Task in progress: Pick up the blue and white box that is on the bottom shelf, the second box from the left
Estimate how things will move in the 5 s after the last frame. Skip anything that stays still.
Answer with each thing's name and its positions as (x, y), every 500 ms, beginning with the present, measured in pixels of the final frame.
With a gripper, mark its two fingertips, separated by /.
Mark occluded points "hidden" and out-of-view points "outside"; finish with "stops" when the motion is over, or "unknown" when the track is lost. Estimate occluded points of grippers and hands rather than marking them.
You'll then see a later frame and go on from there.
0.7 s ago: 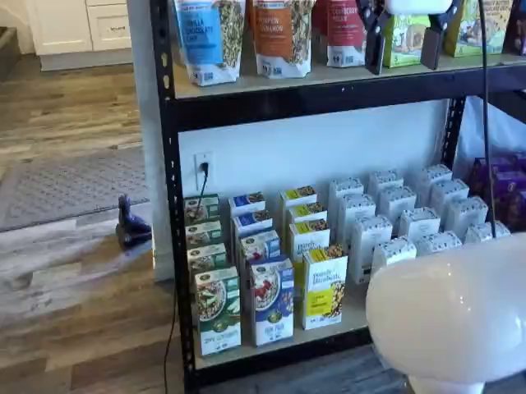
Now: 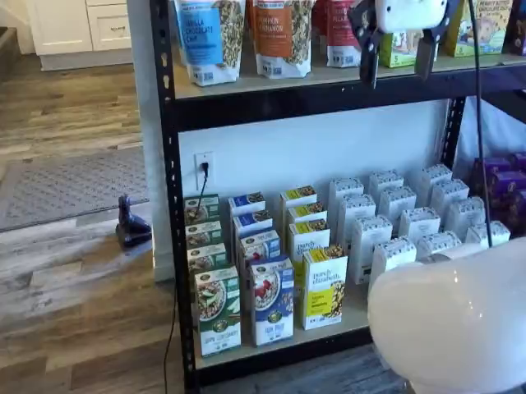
white gripper with black fingers: (370, 87)/(422, 80) (353, 127)/(405, 120) (338, 164)/(388, 157) (324, 200)/(371, 192) (309, 236)/(354, 228) (296, 269)/(339, 260) (291, 299)/(333, 289) (288, 320)/(329, 309) (284, 319)/(323, 309) (280, 313)/(318, 303) (276, 307)/(312, 298)

